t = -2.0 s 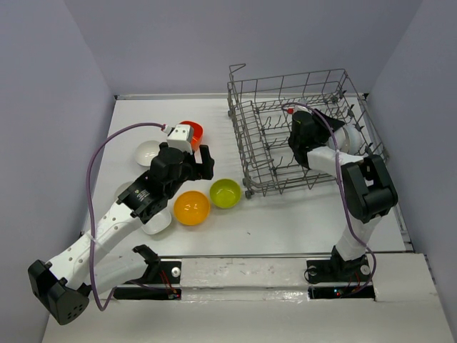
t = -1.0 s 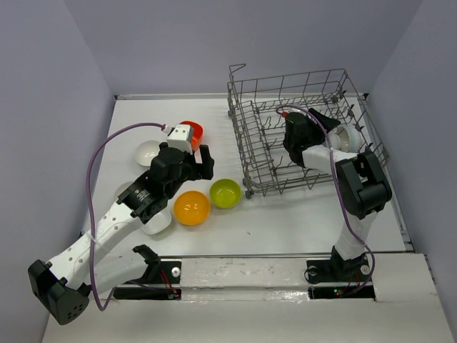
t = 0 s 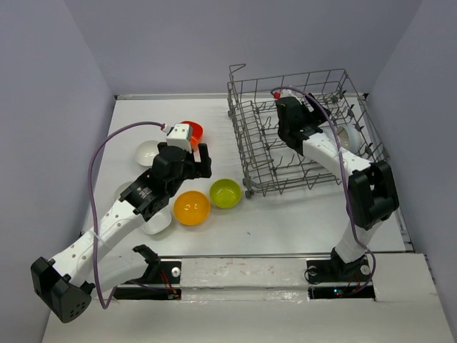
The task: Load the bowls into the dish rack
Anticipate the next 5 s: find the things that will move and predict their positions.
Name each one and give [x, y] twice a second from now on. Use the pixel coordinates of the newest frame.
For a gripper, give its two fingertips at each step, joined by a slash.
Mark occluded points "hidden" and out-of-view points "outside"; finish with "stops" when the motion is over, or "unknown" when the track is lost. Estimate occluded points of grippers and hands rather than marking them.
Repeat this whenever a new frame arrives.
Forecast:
round white bowl: [149, 154] hidden hidden [151, 154] [151, 154] [152, 150] [148, 129] [186, 115] [206, 126] [213, 128] [214, 128]
robot's left gripper: [184, 157]/[209, 159] [162, 155]/[186, 151] [130, 161]/[151, 149] [125, 164]/[143, 152] [133, 164]/[141, 158] [138, 159]/[138, 159] [134, 137]/[134, 137] [168, 118]/[168, 118] [188, 127]/[188, 127] [194, 129]/[194, 129] [194, 129]/[194, 129]
robot's right gripper: [314, 122]/[331, 111] [307, 105]/[335, 103] [303, 113]/[328, 114] [299, 120]/[323, 121] [298, 121]/[322, 121] [298, 121]/[322, 121] [285, 122]/[305, 121] [232, 120]/[252, 117] [219, 121]/[238, 118] [226, 118]/[238, 116] [228, 121]/[233, 120]

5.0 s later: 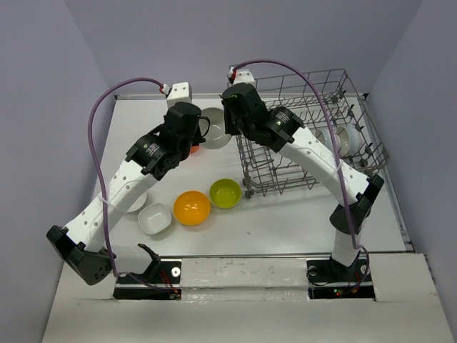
round white bowl: [214, 128] [214, 129] [238, 120] hidden [316, 111] [318, 128] [319, 132] [316, 131] [312, 134] [311, 139] [313, 140]
robot's left gripper: [194, 129]/[194, 129] [193, 128]/[197, 127] [178, 119]/[202, 115] [155, 132]/[183, 128] [167, 155]/[191, 153] stops
robot's right gripper: [228, 121]/[234, 120] [233, 123]/[234, 122] [262, 113]/[264, 112] [345, 95]/[346, 95] [327, 103]/[328, 102] [325, 113]/[325, 113] [326, 118]/[326, 118] [322, 119]/[323, 118] [319, 118]/[319, 117] [324, 125]/[324, 124] [326, 126]/[327, 126]

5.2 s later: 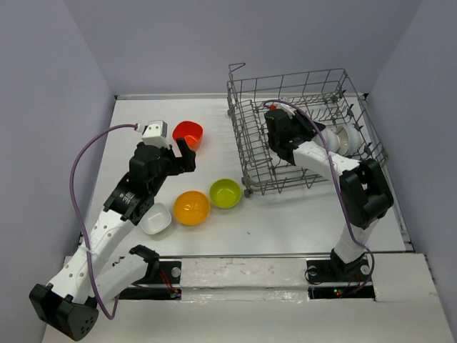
round white bowl: [314, 141] [311, 142] [308, 142] [307, 143] [307, 144] [306, 145] [306, 146] stops
robot's left gripper: [169, 154]/[194, 152] [170, 154]/[195, 153] [171, 154]/[196, 153] [171, 155]/[196, 153] [171, 155]/[196, 154] [171, 155]/[196, 154] [171, 155]/[196, 154] [171, 155]/[196, 154] [170, 155]/[195, 154] [168, 156]/[192, 154] [159, 158]/[183, 154]
robot's right gripper: [325, 126]/[326, 125] [321, 126]/[322, 126] [319, 127]/[320, 126] [315, 129]/[318, 126] [314, 131]/[318, 125] [312, 133]/[317, 125] [309, 139]/[317, 126] [307, 140]/[316, 126] [291, 136]/[307, 123] [292, 130]/[315, 119] [313, 119]/[343, 123]

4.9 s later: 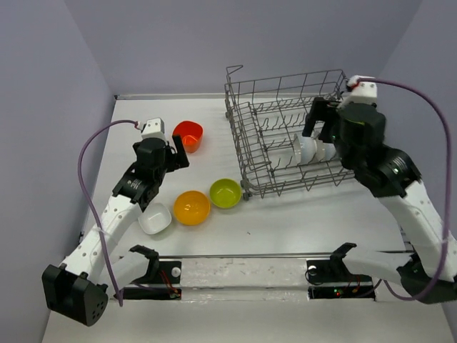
robot's left gripper: [159, 157]/[183, 153] [164, 151]/[188, 145] [162, 139]/[182, 131] [163, 140]/[181, 132] [164, 141]/[182, 133] [170, 162]/[190, 156] [167, 177]/[187, 175] [177, 187]/[195, 187] [179, 195]/[197, 194] [181, 197]/[198, 196] [184, 197]/[196, 197]
robot's right gripper: [307, 114]/[339, 117] [295, 134]/[322, 136] [292, 136]/[318, 138] [286, 142]/[311, 142] [283, 146]/[308, 146] [280, 147]/[305, 147] [278, 149]/[302, 148] [275, 150]/[299, 149] stops

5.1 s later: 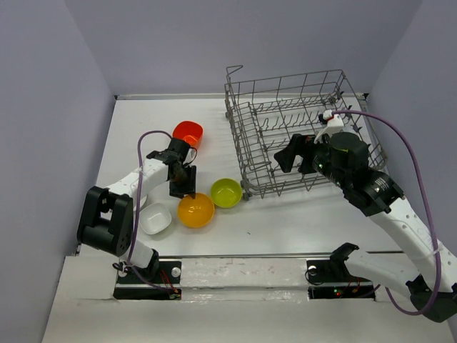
yellow-orange bowl: [196, 210] [203, 204] [206, 200] [207, 200] [207, 199] [206, 186] [206, 161] [206, 150] [206, 150] [211, 141] [224, 125]
lime green bowl: [226, 193] [227, 183] [225, 176] stops
robot's left gripper: [185, 198]/[195, 197] [188, 198]/[191, 198] [190, 198]/[191, 198] [191, 196]/[191, 196] [192, 194]/[192, 194] [189, 180]/[189, 180] [188, 152]/[188, 152] [188, 145]/[188, 145] [189, 145]/[189, 145] [187, 144]/[189, 144] [175, 133]/[197, 134]
robot's right gripper: [275, 154]/[299, 152] [275, 154]/[298, 152] [275, 154]/[298, 152] [274, 154]/[298, 152] [271, 156]/[295, 153] [261, 158]/[282, 155] [239, 153]/[258, 149] [224, 150]/[241, 146] [221, 147]/[230, 145] [224, 141]/[224, 141] [243, 118]/[243, 117]

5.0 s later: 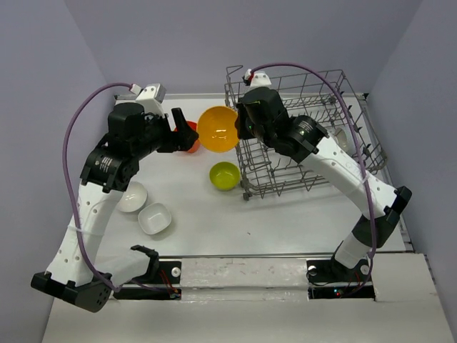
yellow-orange bowl: [218, 129] [308, 66] [329, 69] [339, 79] [337, 84] [336, 88] [335, 91] [333, 94] [331, 96] [327, 104] [326, 109]
robot's left gripper: [176, 134]/[197, 134] [168, 135]/[191, 136] [174, 150]/[196, 150] [178, 154]/[200, 153] [178, 155]/[200, 154] [181, 156]/[203, 156] stops
robot's right gripper: [239, 121]/[240, 121] [332, 63]/[333, 63] [341, 64]/[342, 64] [353, 74]/[353, 74] [343, 81]/[343, 81] [344, 81]/[344, 80] [341, 86]/[342, 86] [340, 88]/[341, 88] [338, 90]/[338, 90] [332, 96]/[335, 95] [327, 97]/[337, 93]

